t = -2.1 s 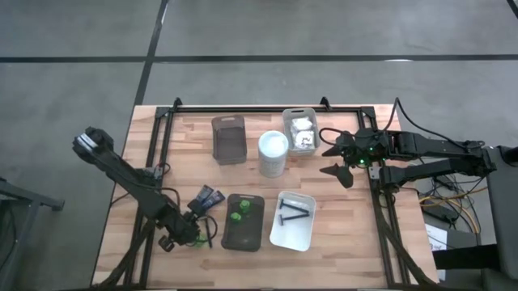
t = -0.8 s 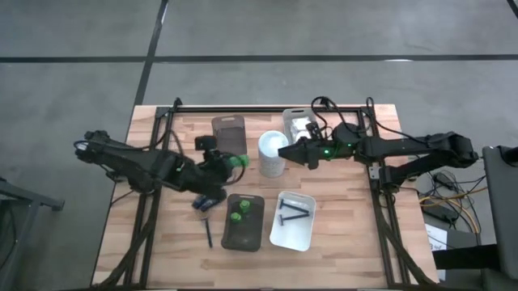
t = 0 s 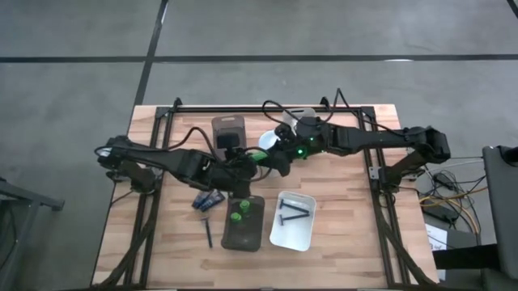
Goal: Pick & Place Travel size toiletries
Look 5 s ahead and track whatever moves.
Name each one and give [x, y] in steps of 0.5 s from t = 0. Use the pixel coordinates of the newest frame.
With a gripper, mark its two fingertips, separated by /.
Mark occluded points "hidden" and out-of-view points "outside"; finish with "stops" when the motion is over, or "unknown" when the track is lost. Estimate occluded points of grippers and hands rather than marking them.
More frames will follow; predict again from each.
small green bottle: [255, 158] [255, 156] [261, 151] [267, 147] [274, 142] [275, 140] [275, 140] [267, 146] [265, 146] [266, 147] [260, 164]
robot's left gripper: [249, 150]/[252, 159] [248, 149]/[250, 158] [248, 149]/[250, 158] [245, 146]/[250, 162] [236, 130]/[245, 145] [244, 125]/[247, 136] [247, 127]/[245, 136] [256, 137]/[255, 146] [258, 138]/[258, 145] [259, 140]/[258, 145] [256, 159]/[256, 165]
robot's right gripper: [257, 163]/[259, 157] [255, 161]/[258, 156] [256, 160]/[257, 157] [261, 160]/[263, 156] [276, 149]/[276, 144] [287, 140]/[287, 134] [278, 146]/[278, 140] [270, 152]/[269, 147] [269, 152]/[268, 147] [270, 153]/[268, 146] [288, 162]/[286, 150]

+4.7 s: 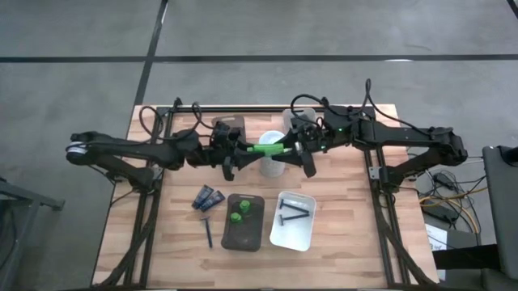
small green bottle: [266, 149] [257, 175] [250, 209] [245, 228] [240, 233] hidden hidden hidden hidden hidden [234, 237]
robot's left gripper: [259, 143]/[258, 148] [251, 168]/[251, 174] [248, 206]/[247, 213] [241, 217]/[240, 224] [238, 227]/[236, 234] [236, 230]/[235, 237] [236, 229]/[236, 236] [235, 229]/[235, 237] [235, 229]/[235, 239] [240, 228]/[239, 241] [231, 197]/[232, 210]
robot's right gripper: [272, 157]/[271, 147] [300, 164]/[298, 151] [323, 160]/[322, 146] [326, 158]/[327, 145] [326, 158]/[328, 149] [327, 159]/[330, 151] stops

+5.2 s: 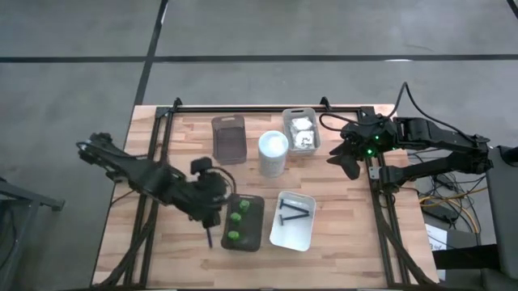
dark blue razor: [208, 232] [208, 232] [208, 232] [208, 232] [208, 232] [208, 232] [208, 232] [204, 231] [200, 229] [198, 224] [196, 221]
robot's left gripper: [227, 182]/[229, 196] [215, 172]/[218, 184] [205, 173]/[209, 180] [199, 206]/[202, 212] [207, 222]/[213, 223] [204, 228]/[211, 229] [203, 229]/[211, 230] [202, 228]/[209, 228] [201, 223]/[206, 223] [204, 223]/[205, 224] [210, 226]/[210, 226]
robot's right gripper: [328, 161]/[330, 155] [343, 167]/[342, 161] [358, 159]/[357, 155] [346, 162]/[345, 161] [347, 162]/[346, 159] [359, 159]/[358, 154] [342, 165]/[341, 157] [333, 169]/[332, 159] [331, 170]/[331, 160] stops

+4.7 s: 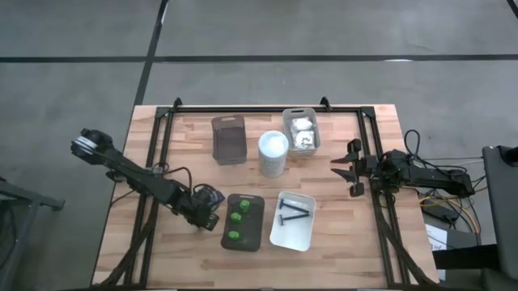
dark blue razor: [197, 221] [194, 221] [193, 221] [193, 221] [193, 221] [195, 222] [207, 219] [224, 198] [242, 182] [264, 188] [286, 194]
robot's left gripper: [209, 226]/[210, 226] [203, 222]/[204, 223] [194, 221]/[203, 222] [191, 219]/[200, 219] [193, 221]/[198, 221] [198, 223]/[200, 223] [209, 218]/[211, 218] [225, 194]/[227, 194] [239, 176]/[240, 177] [266, 174]/[267, 176] [299, 184]/[300, 186]

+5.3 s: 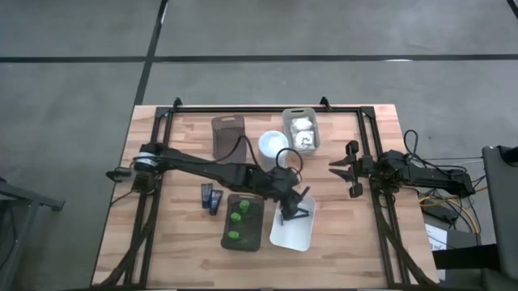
dark blue razor: [299, 198] [299, 202] [299, 207] [296, 214] [293, 221] stops
robot's left gripper: [301, 194]/[302, 196] [300, 200]/[301, 202] [300, 196]/[301, 200] [299, 193]/[301, 197] [281, 167]/[283, 172] [248, 152]/[250, 156] [213, 155]/[215, 158] [203, 177]/[205, 181] [201, 193]/[203, 195] [203, 189]/[206, 189] [203, 187]/[210, 189]

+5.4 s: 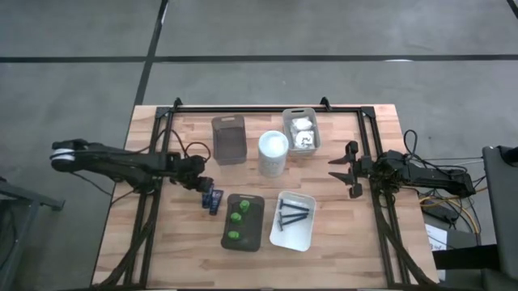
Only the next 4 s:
dark blue tube: [207, 195] [207, 196] [206, 196] [215, 190] [221, 159] [226, 137] [228, 132] [233, 141] [240, 150]
robot's left gripper: [204, 188]/[210, 190] [206, 190]/[208, 191] [207, 190]/[207, 190] [216, 180]/[216, 180] [219, 150]/[219, 150] [223, 128]/[223, 129] [225, 123]/[225, 123] [231, 131]/[231, 131] [240, 140]/[240, 140]

